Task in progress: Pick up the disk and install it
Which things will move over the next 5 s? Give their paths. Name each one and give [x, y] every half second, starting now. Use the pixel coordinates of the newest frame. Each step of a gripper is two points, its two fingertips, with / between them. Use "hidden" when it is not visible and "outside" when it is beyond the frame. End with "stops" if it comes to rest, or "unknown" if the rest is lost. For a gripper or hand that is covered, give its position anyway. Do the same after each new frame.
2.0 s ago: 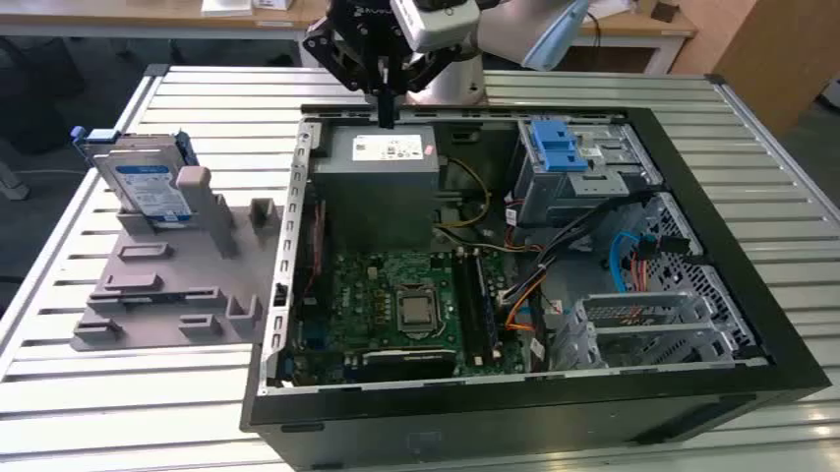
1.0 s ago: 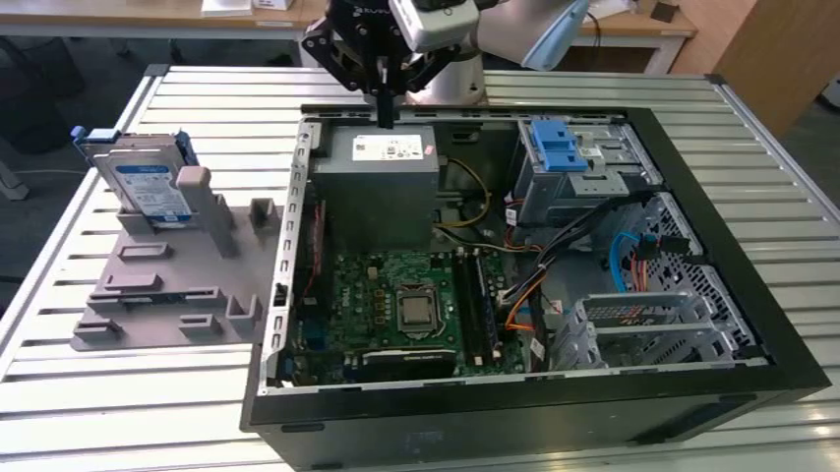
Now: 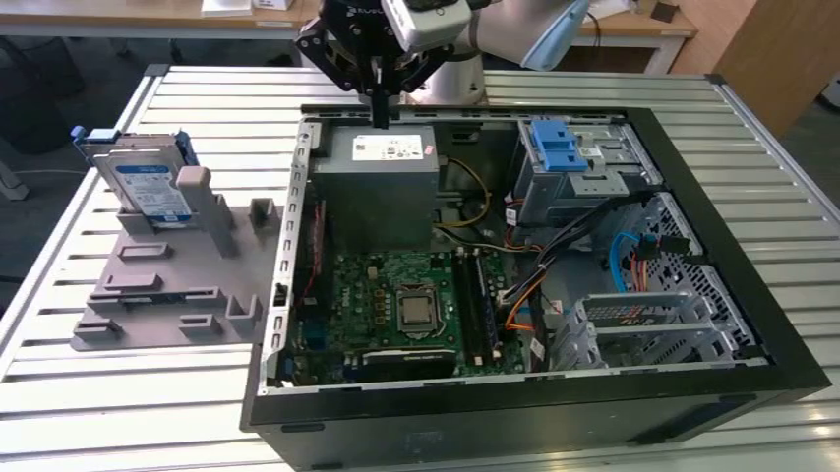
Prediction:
gripper: [383, 126]/[383, 126] [380, 126]/[380, 126] [378, 126]/[377, 126] [375, 126]/[374, 126] [372, 126]/[371, 126] [369, 126]/[369, 126] [366, 126]/[366, 126] [363, 126]/[363, 126] [360, 126]/[359, 126] stops

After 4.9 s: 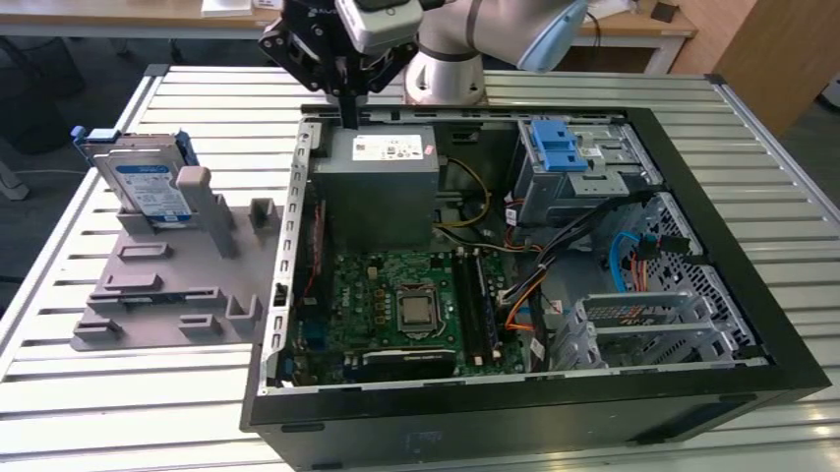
gripper: [354, 126]/[354, 126] [351, 126]/[351, 126] [348, 126]/[347, 126] [344, 126]/[343, 126] [340, 126]/[339, 126] [336, 126]/[335, 126] [332, 126]/[331, 126] [328, 125]/[327, 125] [323, 125]/[323, 125] [318, 125]/[318, 125] [313, 125]/[312, 125]

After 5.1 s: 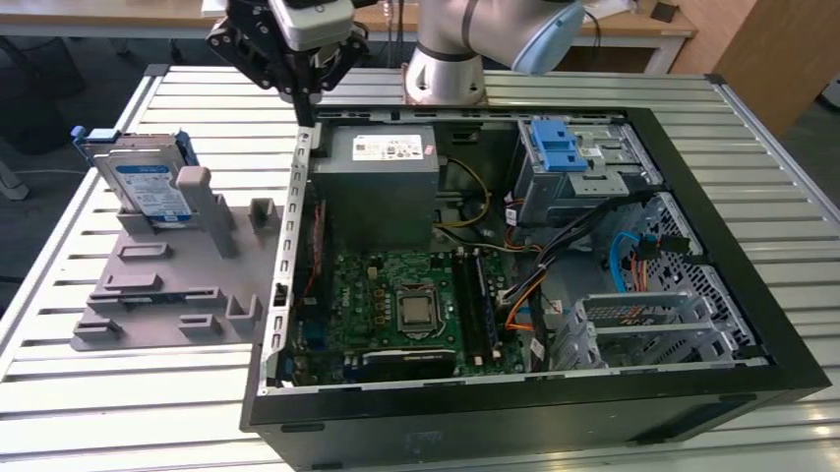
gripper: [312, 125]/[311, 125] [308, 125]/[307, 125] [304, 124]/[304, 124] [301, 124]/[300, 124] [297, 124]/[297, 124] [293, 123]/[293, 123] [289, 123]/[288, 123] [285, 123]/[284, 123] [280, 121]/[279, 121] [275, 119]/[274, 119] [271, 118]/[270, 118]

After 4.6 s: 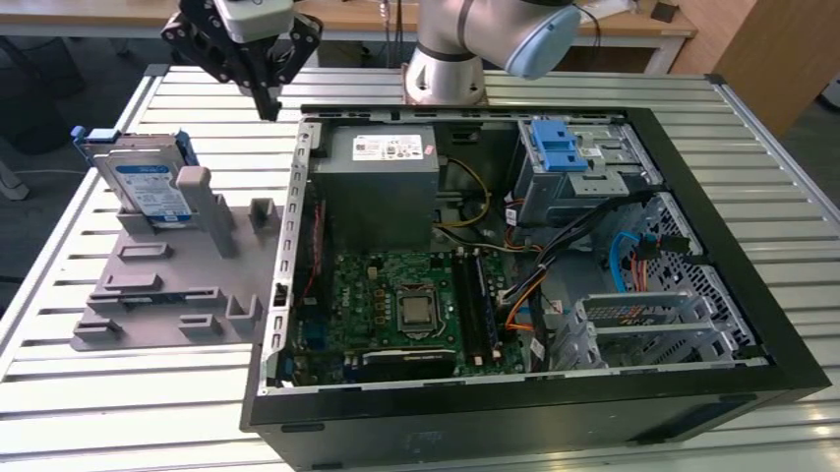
gripper: [274, 119]/[273, 119] [270, 117]/[270, 117] [269, 115]/[268, 115] [267, 113]/[267, 113] [264, 111]/[263, 111] [260, 110]/[259, 110] [256, 109]/[255, 109] [252, 108]/[252, 108] [248, 107]/[248, 107] [245, 107]/[244, 107] [242, 106]/[241, 106]

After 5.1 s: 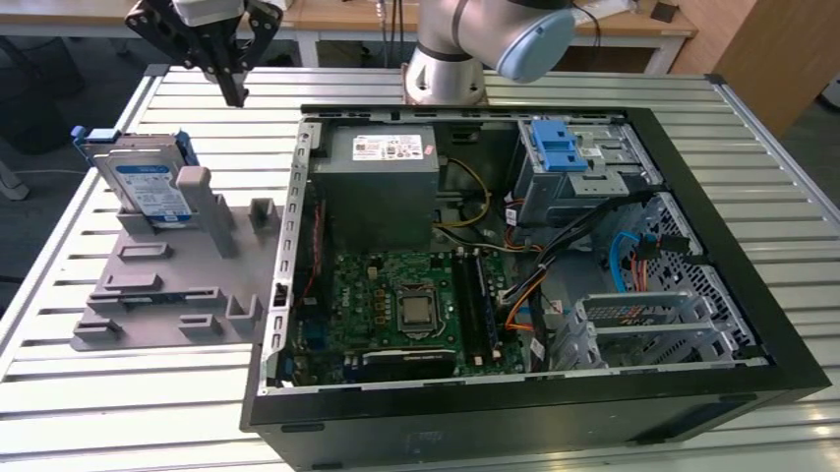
gripper: [241, 106]/[240, 106] [237, 104]/[236, 104] [229, 103]/[229, 103] [220, 103]/[220, 103] [212, 103]/[211, 103] [204, 103]/[204, 103] [197, 104]/[196, 104] [189, 104]/[188, 104] [180, 104]/[179, 104] [172, 104]/[171, 104] [166, 105]/[165, 105]

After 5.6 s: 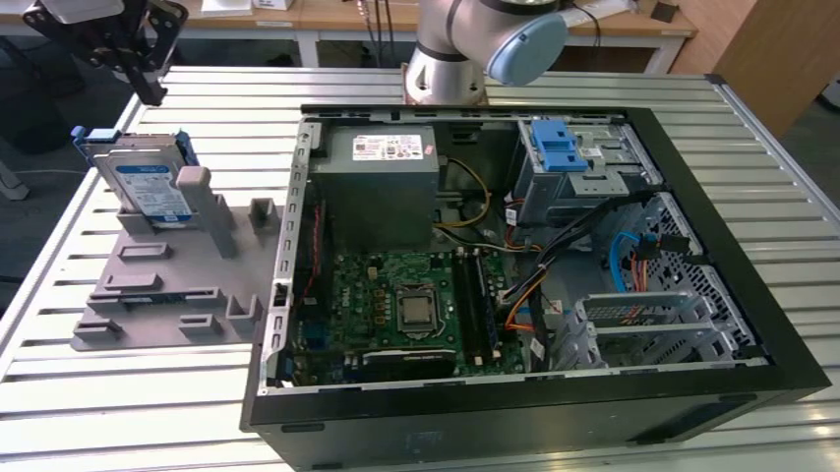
gripper: [159, 105]/[158, 105] [153, 105]/[152, 105] [144, 106]/[143, 106] [131, 106]/[130, 106] [124, 108]/[123, 108] [117, 109]/[116, 109] [106, 110]/[105, 110] [95, 110]/[94, 110] [83, 111]/[82, 111] [70, 111]/[69, 111] [68, 112]/[67, 112]

